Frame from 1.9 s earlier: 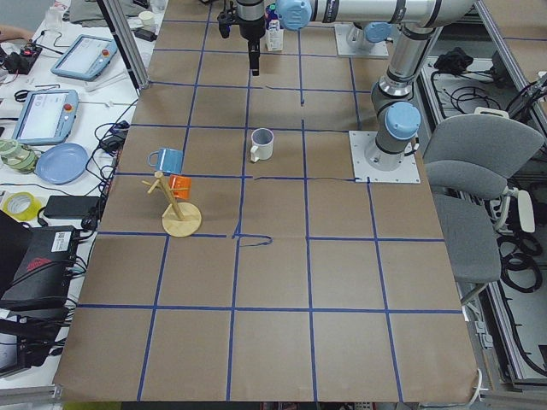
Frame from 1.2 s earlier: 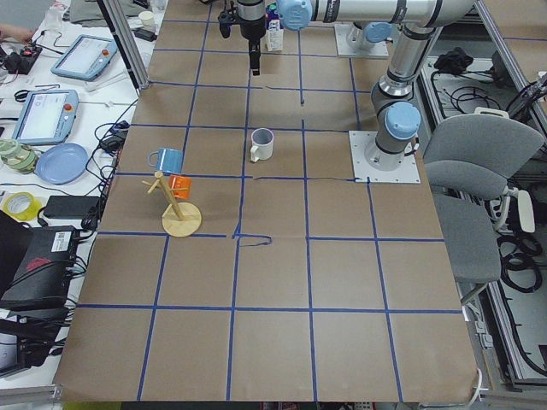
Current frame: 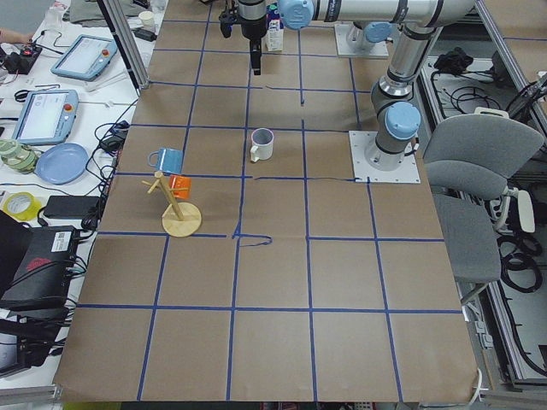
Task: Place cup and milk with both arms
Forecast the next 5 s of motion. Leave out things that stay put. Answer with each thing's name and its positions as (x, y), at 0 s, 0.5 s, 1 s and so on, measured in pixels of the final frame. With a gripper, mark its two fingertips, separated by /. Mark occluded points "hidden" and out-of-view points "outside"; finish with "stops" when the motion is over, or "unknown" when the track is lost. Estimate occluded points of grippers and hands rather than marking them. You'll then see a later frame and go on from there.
white mug: (262, 144) (262, 144) (262, 144) (262, 144) (261, 144) (258, 145) (252, 139) (231, 109) (229, 95) (231, 85) (233, 75)
black gripper: (257, 75)/(256, 70) (259, 100)/(258, 94) (261, 125)/(260, 119) (263, 146)/(262, 139) (264, 154)/(263, 145) (261, 151)/(260, 144) (254, 143)/(253, 138) (235, 112)/(234, 107) (233, 98)/(232, 93) (235, 88)/(234, 82) (237, 79)/(236, 73)

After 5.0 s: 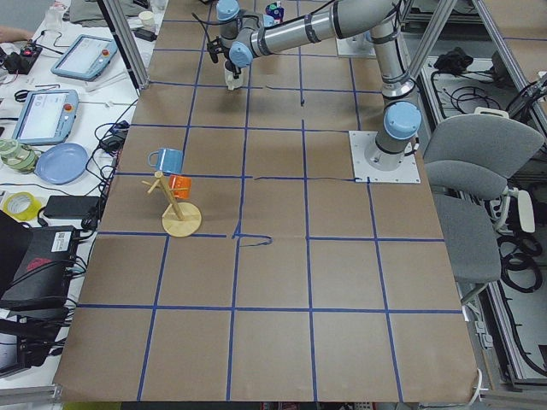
blue and white milk carton: (273, 27) (273, 27) (273, 27) (273, 27) (273, 27) hidden hidden hidden hidden (231, 48) (230, 52)
black gripper: (237, 79)/(236, 73) (232, 77)/(231, 71) (226, 74)/(226, 68) (224, 76)/(224, 70) (225, 80)/(225, 74) (227, 82)/(227, 76) (228, 84)/(228, 78) (233, 85)/(232, 79) (237, 86)/(237, 80) (243, 86)/(242, 80) (247, 84)/(246, 78)

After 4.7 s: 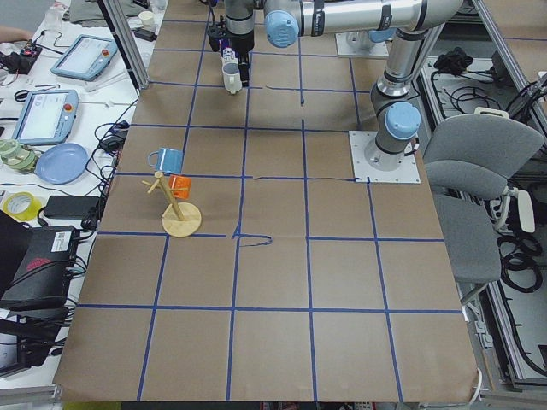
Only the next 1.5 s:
black gripper: (245, 86)/(244, 80) (248, 82)/(247, 76) (250, 77)/(250, 72) (253, 74)/(253, 68)

